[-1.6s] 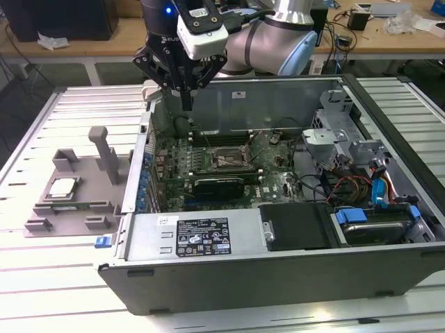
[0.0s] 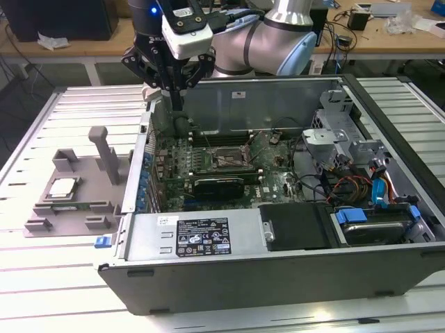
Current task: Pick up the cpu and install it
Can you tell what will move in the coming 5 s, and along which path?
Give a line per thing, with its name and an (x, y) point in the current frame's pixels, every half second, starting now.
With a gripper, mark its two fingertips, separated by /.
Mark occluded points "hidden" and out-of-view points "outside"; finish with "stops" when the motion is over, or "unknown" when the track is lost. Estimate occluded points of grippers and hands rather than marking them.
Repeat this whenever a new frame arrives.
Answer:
gripper: (177, 112)/(177, 112) (165, 111)/(165, 111) (156, 111)/(156, 111) (148, 110)/(147, 110) (137, 110)/(136, 110) (130, 112)/(130, 112) (126, 113)/(125, 113) (120, 114)/(120, 114) (114, 116)/(113, 116) (107, 118)/(106, 118) (97, 120)/(97, 120)

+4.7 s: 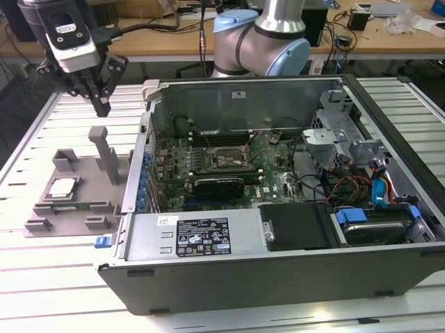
gripper: (104, 118)/(103, 118) (94, 121)/(93, 121) (86, 124)/(86, 124) (81, 126)/(81, 126) (73, 130)/(73, 130) (71, 134)/(71, 134) (68, 136)/(68, 136) (65, 138)/(65, 138) (62, 140)/(62, 140) stops

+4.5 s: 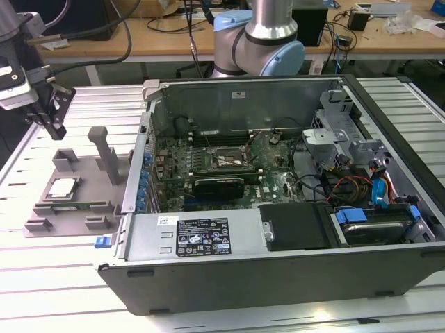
gripper: (61, 141)/(60, 141) (60, 141)/(60, 141) (60, 141)/(60, 141) (60, 141)/(60, 141) (58, 148)/(58, 148) (55, 153)/(55, 153) (56, 158)/(55, 158) (57, 162)/(56, 162) (56, 167)/(56, 167) (56, 172)/(55, 172) (56, 175)/(56, 175)

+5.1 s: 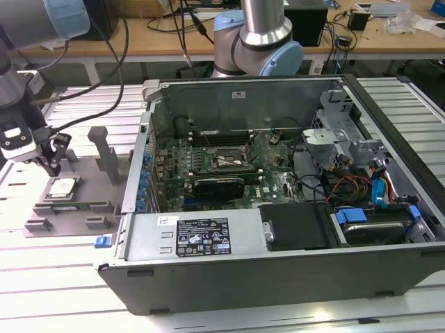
gripper: (57, 176)/(56, 176) (58, 180)/(58, 180) (59, 184)/(59, 184) (59, 186)/(59, 186) (61, 186)/(61, 186) (61, 186)/(61, 186) (67, 186)/(54, 186) (73, 185)/(48, 186) (74, 185)/(48, 186) stops

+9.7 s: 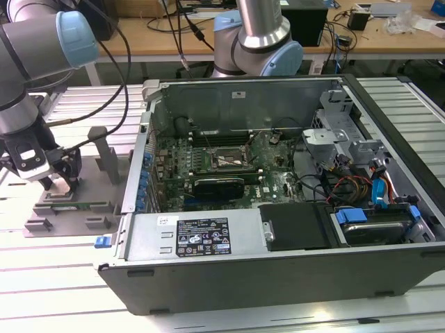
silver CPU chip: (60, 185) (58, 182) (56, 179) (53, 175) (51, 171) (47, 167) (43, 161) (37, 153) (31, 144) (25, 135) (19, 126)
gripper: (74, 188)/(52, 189) (73, 186)/(51, 187) (70, 182)/(48, 184) (68, 179)/(45, 180) (65, 174)/(42, 175) (62, 169)/(38, 170) (58, 163)/(34, 164) (53, 155)/(28, 156) (47, 145)/(21, 146) (43, 139)/(16, 140) (38, 131)/(10, 132)

